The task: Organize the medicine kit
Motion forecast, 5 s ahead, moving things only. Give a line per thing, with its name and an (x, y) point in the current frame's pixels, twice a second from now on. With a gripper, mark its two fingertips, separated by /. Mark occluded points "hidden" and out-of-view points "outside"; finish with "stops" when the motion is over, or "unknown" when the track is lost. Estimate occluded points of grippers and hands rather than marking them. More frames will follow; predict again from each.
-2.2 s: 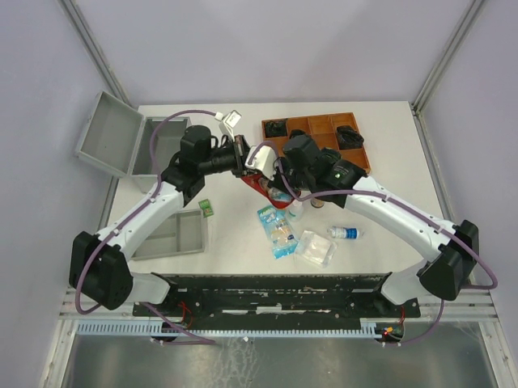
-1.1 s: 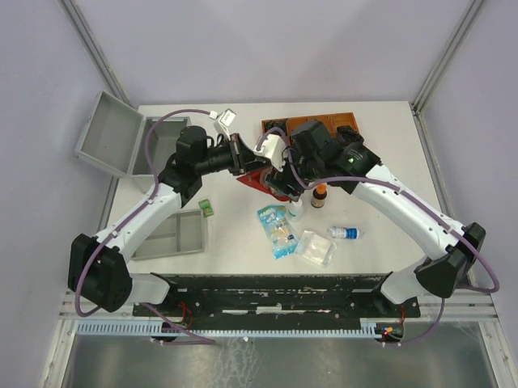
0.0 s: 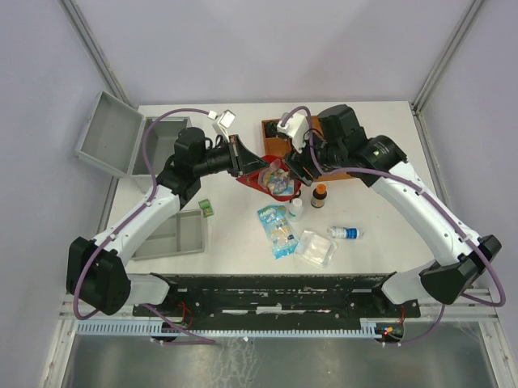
red fabric pouch: (271, 179) (271, 179) (274, 182) (276, 185) (275, 193) (273, 195) (274, 194) (276, 193) (276, 195) (278, 199) (281, 205)
robot's left gripper: (268, 163)/(268, 163) (267, 165)/(267, 165) (266, 168)/(266, 168) (265, 167)/(269, 171) (267, 167)/(279, 189) (263, 158)/(281, 181) (255, 157)/(273, 182) (249, 157)/(265, 182) (263, 153)/(278, 182) (251, 176)/(254, 209) (254, 202)/(250, 228)
robot's right gripper: (289, 175)/(298, 157) (286, 170)/(286, 170) (288, 171)/(288, 171) (289, 175)/(289, 175) (287, 178)/(287, 178) (286, 180)/(286, 180) (283, 181)/(283, 181) (282, 181)/(282, 181) (283, 182)/(283, 182) (289, 188)/(289, 188) (292, 190)/(292, 190)

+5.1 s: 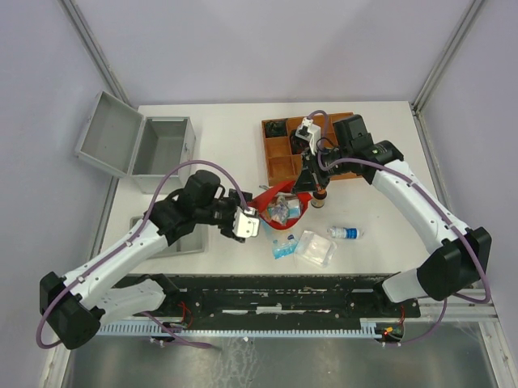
red fabric pouch: (281, 205) (282, 205) (282, 203) (282, 200) (277, 191) (270, 179) (271, 179) (269, 178) (266, 174) (264, 173) (265, 179)
robot's left gripper: (255, 202)/(251, 226) (260, 204)/(260, 209) (255, 202)/(255, 202) (251, 198)/(251, 198) (250, 184)/(250, 184) (257, 185)/(257, 185) (262, 187)/(262, 187) (265, 185)/(265, 185) (265, 178)/(265, 178) (264, 180)/(264, 180) (268, 189)/(268, 189)
robot's right gripper: (292, 190)/(292, 190) (291, 189)/(291, 189) (293, 189)/(293, 189) (297, 193)/(305, 181) (304, 175)/(312, 163) (273, 208)/(275, 184) (272, 216)/(274, 194) (272, 192)/(278, 175) (275, 179)/(281, 166) (272, 188)/(278, 178) (269, 185)/(274, 177)

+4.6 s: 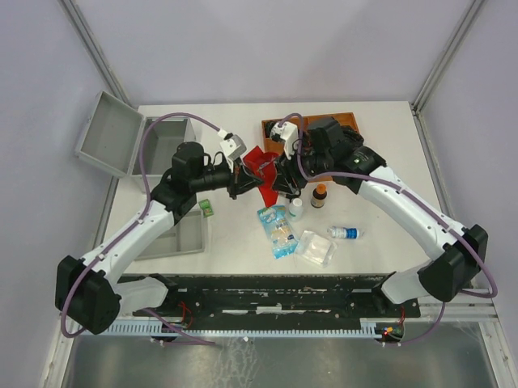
red fabric pouch: (264, 173) (265, 179) (266, 185) (268, 187) (268, 187) (268, 186) (268, 189) (240, 170) (187, 131) (164, 139) (155, 145)
robot's left gripper: (264, 181)/(264, 181) (268, 189)/(268, 189) (268, 191)/(268, 191) (268, 193)/(268, 193) (267, 193)/(267, 193) (263, 196)/(263, 196) (255, 205)/(255, 205) (242, 187)/(242, 187) (179, 147)/(179, 147) (156, 144)/(156, 144) (150, 142)/(150, 142)
robot's right gripper: (272, 187)/(278, 177) (268, 186)/(274, 177) (265, 192)/(268, 184) (265, 185)/(265, 185) (268, 183)/(268, 183) (278, 177)/(278, 177) (296, 169)/(296, 169) (292, 182)/(304, 165) (298, 199)/(308, 180) (299, 203)/(309, 185) (299, 203)/(308, 185)

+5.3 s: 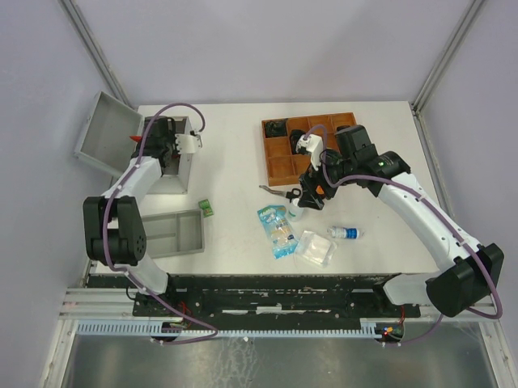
red fabric pouch: (155, 145) (164, 151) stops
blue plastic packet: (278, 231) (278, 231) (278, 231) (278, 231) (278, 231) (278, 231) (278, 230) (270, 231) (247, 208) (207, 170) (160, 154)
robot's left gripper: (153, 139)/(153, 139) (160, 152)/(162, 157) (157, 140)/(164, 160) (163, 123)/(179, 148) (246, 193)/(251, 218) (263, 202)/(268, 220) (264, 207)/(268, 220) (265, 214)/(266, 216) (251, 195)/(251, 195) (198, 148)/(198, 148) (150, 136)/(150, 136)
robot's right gripper: (299, 203)/(308, 185) (299, 203)/(309, 184) (299, 204)/(309, 185) (301, 204)/(312, 186) (312, 203)/(328, 186) (317, 200)/(334, 184) stops

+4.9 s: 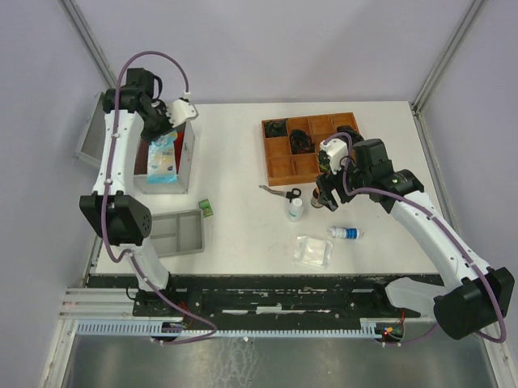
red fabric pouch: (166, 154) (166, 154) (166, 154) (166, 154) (164, 154) (174, 157) (211, 157) (233, 159) stops
blue plastic packet: (162, 158) (155, 143) (168, 155) (170, 158) (170, 159) (182, 162) (205, 164) (219, 165) stops
grey metal case with lid: (138, 145) (138, 145) (138, 145) (138, 145) (138, 145) (149, 148) (191, 142) (217, 139) stops
robot's left gripper: (157, 139)/(157, 139) (148, 125)/(148, 125) (160, 140)/(162, 143) (155, 134)/(173, 147) (171, 149)/(190, 154) (198, 163)/(207, 167) (225, 176)/(227, 178) (215, 183)/(216, 186) (204, 172)/(208, 184) (200, 145)/(213, 167) (209, 152)/(224, 174)
robot's right gripper: (319, 200)/(335, 184) (319, 200)/(335, 184) (318, 200)/(334, 185) (319, 201)/(334, 185) (319, 201)/(334, 185) (318, 202)/(334, 185) (318, 201)/(334, 185) (318, 202)/(334, 186) (334, 220)/(345, 200) (349, 247)/(354, 226) (348, 241)/(350, 230)

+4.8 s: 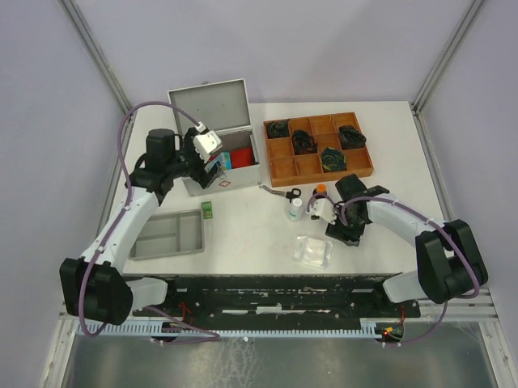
white roll with blue label: hidden (333, 221) (299, 208) (279, 201) (272, 201) (264, 201) (232, 206) (193, 222) (183, 240) (186, 238) (186, 238)
robot's left gripper: (207, 149)/(222, 171) (223, 164)/(235, 188) (263, 175)/(266, 202) (264, 183)/(269, 208) (268, 189)/(272, 207) (270, 205)/(270, 206) (235, 190)/(236, 191) (195, 223)/(195, 224) (185, 234)/(189, 238) (181, 219)/(193, 229) (192, 175)/(207, 189)
robot's right gripper: (347, 244)/(351, 229) (342, 228)/(343, 222) (301, 213)/(302, 206) (286, 210)/(287, 204) (272, 214)/(274, 208) (273, 220)/(277, 206) (281, 224)/(287, 202) (286, 222)/(293, 200) (291, 218)/(300, 195) (293, 216)/(302, 193) (300, 207)/(312, 186)

